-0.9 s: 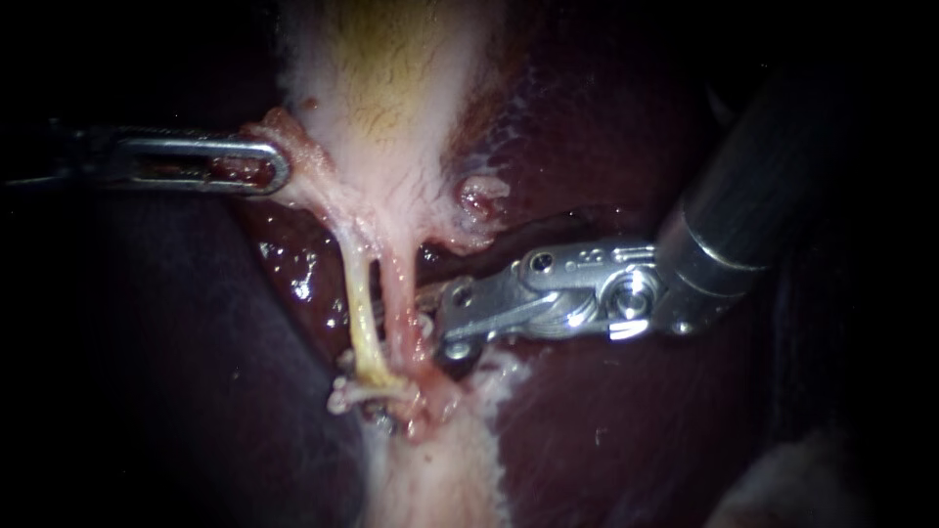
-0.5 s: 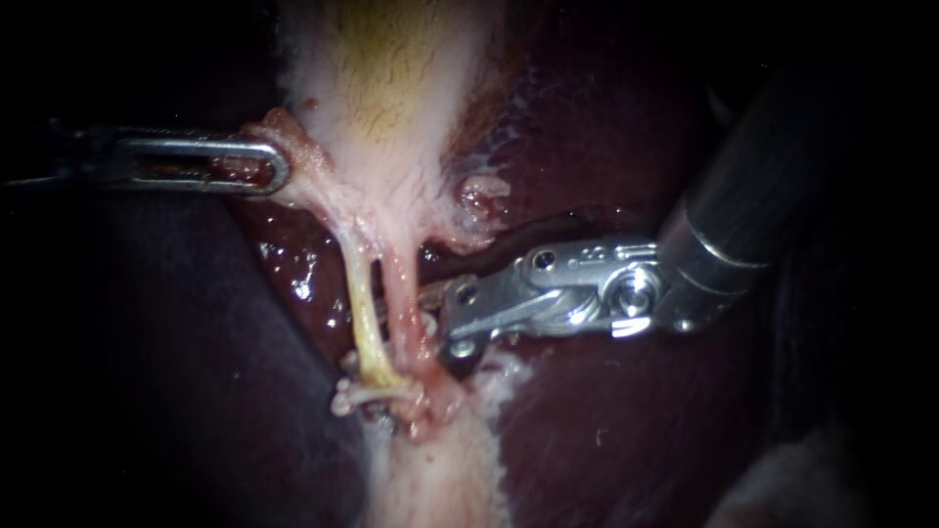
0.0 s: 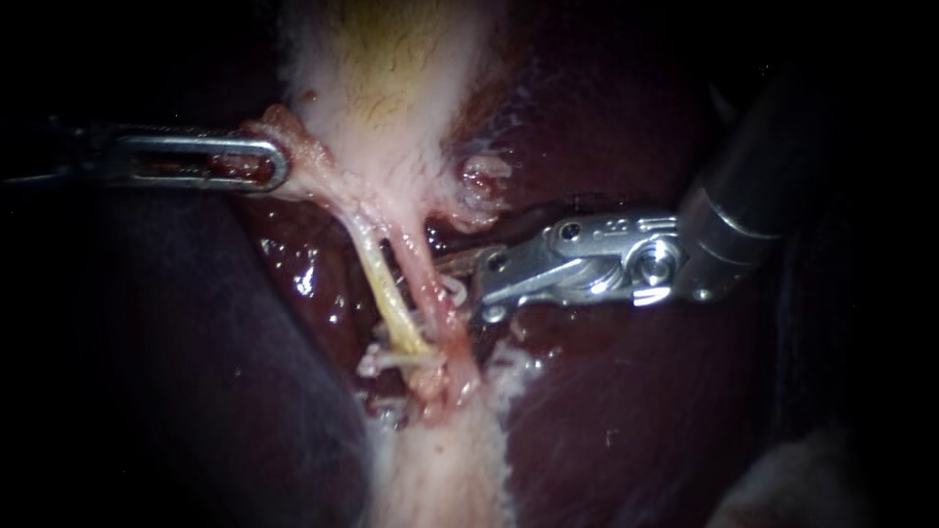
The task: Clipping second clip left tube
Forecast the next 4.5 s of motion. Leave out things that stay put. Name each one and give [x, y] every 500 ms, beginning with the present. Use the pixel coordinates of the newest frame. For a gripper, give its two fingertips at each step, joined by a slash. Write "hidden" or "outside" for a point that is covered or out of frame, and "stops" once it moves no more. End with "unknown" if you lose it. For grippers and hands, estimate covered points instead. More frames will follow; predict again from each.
white plastic surgical clip: [437, 296] [478, 277] [523, 285] [489, 316] [459, 317] [446, 311] [408, 324] [399, 352] [386, 353] [372, 354]
right gripper: [401, 271]/[406, 326] [435, 253]/[439, 308] [479, 253]/[478, 320] [442, 282]/[433, 357] [414, 283]/[403, 357] [408, 277]/[393, 352] [384, 290]/[362, 365] [379, 314]/[348, 393] [355, 328]/[331, 383] [331, 342]/[314, 374]

